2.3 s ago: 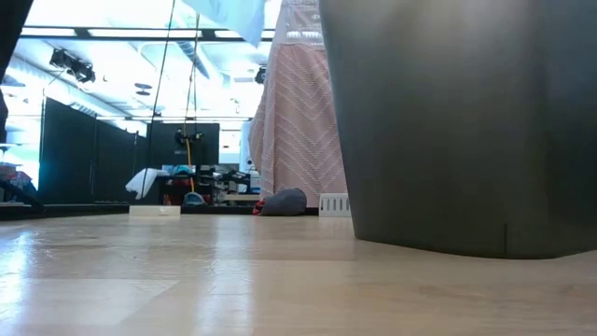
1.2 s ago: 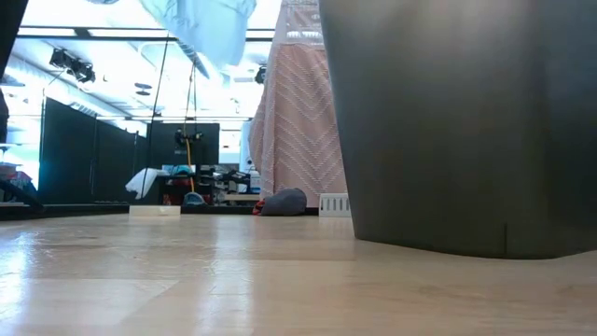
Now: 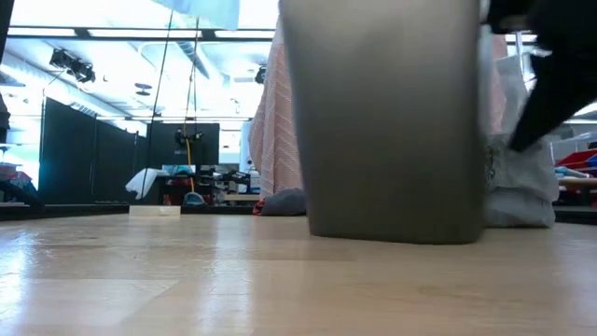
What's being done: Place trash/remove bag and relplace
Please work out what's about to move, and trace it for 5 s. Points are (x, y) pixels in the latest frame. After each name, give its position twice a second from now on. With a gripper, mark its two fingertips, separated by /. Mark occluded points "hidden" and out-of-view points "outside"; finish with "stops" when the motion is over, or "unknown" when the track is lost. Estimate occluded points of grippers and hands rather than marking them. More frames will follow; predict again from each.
dark gray trash bin: (388, 107) (315, 112) (310, 112) stops
light blue trash bag: (201, 10) (177, 11) (196, 7) (213, 7) (229, 7) (244, 7) (200, 5) hidden hidden hidden (235, 5)
robot's right gripper: (517, 137)/(517, 137) (392, 136)/(392, 136) (386, 19)/(386, 19) outside outside outside outside outside outside outside outside

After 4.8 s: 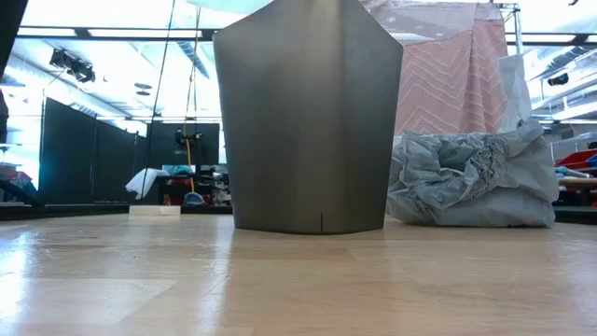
light blue trash bag: (231, 5) (239, 6) (229, 9) (222, 16) (242, 23) (251, 24) (258, 13) (252, 9) (233, 15) stops

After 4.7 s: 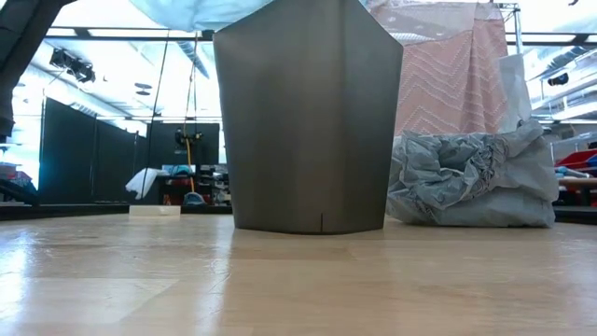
light blue trash bag: (233, 11) (235, 14) (243, 19) (243, 22) (249, 21) (250, 19) (245, 17) (238, 15) (231, 17) (238, 15) (256, 11)
robot's right gripper: outside outside outside (348, 50)/(348, 50) outside outside outside outside outside outside outside

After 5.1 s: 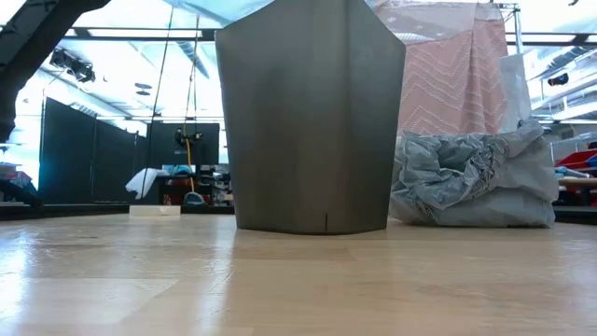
light blue trash bag: (261, 9) (272, 9) (278, 8) (289, 7) (294, 8) (286, 8) (257, 10) (243, 14) (256, 19) (254, 19) (272, 22)

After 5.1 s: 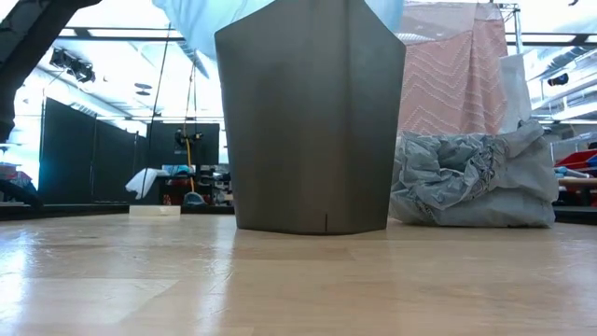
light blue trash bag: (275, 22) (272, 25) (269, 28) (278, 33) (282, 33) stops
robot's left gripper: outside outside outside outside outside outside outside outside outside outside (242, 19)/(228, 0)

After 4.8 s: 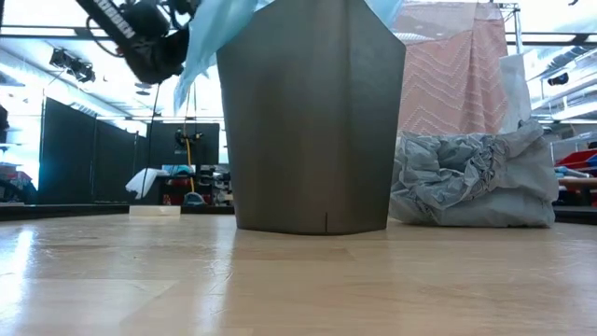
light blue trash bag: (285, 34) (283, 33) (282, 32) (281, 31) (282, 26) (286, 18) (292, 17) (300, 18) (298, 24) (303, 24) (304, 21)
robot's left gripper: (251, 19)/outside outside (198, 31)/(198, 31) (193, 104)/(193, 104) (206, 41)/(206, 41) outside (305, 17)/(305, 17) (315, 44)/(315, 44) (274, 14)/(274, 14) outside (218, 9)/(218, 9)

